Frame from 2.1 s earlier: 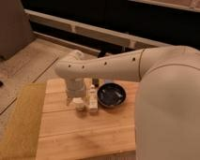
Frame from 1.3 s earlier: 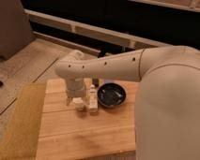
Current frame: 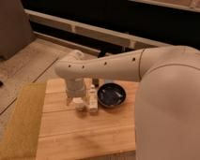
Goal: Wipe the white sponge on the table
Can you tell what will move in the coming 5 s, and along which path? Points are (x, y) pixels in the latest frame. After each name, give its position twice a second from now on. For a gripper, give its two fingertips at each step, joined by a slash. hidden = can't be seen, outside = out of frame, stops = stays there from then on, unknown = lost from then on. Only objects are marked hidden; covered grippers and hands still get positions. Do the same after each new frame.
robot's right gripper: (70, 105)/(89, 103) (66, 92)/(86, 91) (78, 92)/(96, 88) (80, 92)/(98, 88) (83, 83)/(101, 81) (96, 82)/(112, 81) (102, 77)/(116, 76) (103, 76)/(118, 75) (106, 74)/(120, 72) (105, 74)/(118, 74) (105, 76)/(117, 76)

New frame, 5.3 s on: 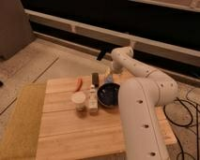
blue-grey sponge: (109, 80) (109, 80) (108, 80) (107, 80) (105, 81) (103, 81) (105, 84) (109, 83) (107, 79) (101, 77) (100, 78)
black bowl: (112, 95) (112, 95) (112, 95) (112, 96) (112, 96) (112, 97) (114, 99) stops
dark rectangular sponge: (95, 80) (95, 80) (95, 80) (95, 80) (95, 80) (94, 80) (94, 80) (94, 80) (94, 80) (93, 80) (91, 80)
robot's right gripper: (106, 78)/(119, 78) (106, 82)/(119, 82) (106, 80)/(116, 80) (110, 82)/(111, 81) (107, 81)/(108, 81) (105, 84)/(106, 84) (112, 90)/(113, 90) (116, 83)/(117, 83) (109, 80)/(110, 80) (102, 76)/(103, 76) (103, 79)/(104, 79)

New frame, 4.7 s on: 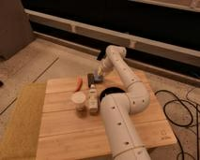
blue-grey sponge: (98, 77) (101, 78) (102, 82) (104, 87) (105, 86) (106, 84) (108, 82) (98, 79) (96, 79) (98, 80) (100, 83)
black bowl: (114, 100) (114, 100) (115, 101) (115, 101) (116, 102) (118, 104) (119, 105) stops
robot's right gripper: (102, 77)/(102, 77) (104, 78)/(105, 79) (105, 82)/(106, 82) (106, 89)/(107, 89) (117, 93)/(119, 93) (120, 87)/(121, 87) (110, 81)/(111, 81) (99, 79)/(100, 79) (98, 78)/(99, 78) (100, 80)/(101, 80) (103, 83)/(104, 83)

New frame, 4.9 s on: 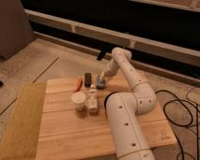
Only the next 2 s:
blue-grey sponge: (101, 82) (100, 87) (108, 91) (114, 89) (110, 85)
black bowl: (119, 105) (119, 105) (121, 108) stops
robot's right gripper: (103, 83)/(104, 83) (102, 88)/(103, 88) (113, 94)/(114, 94) (119, 88)/(120, 89) (110, 84)/(111, 84)

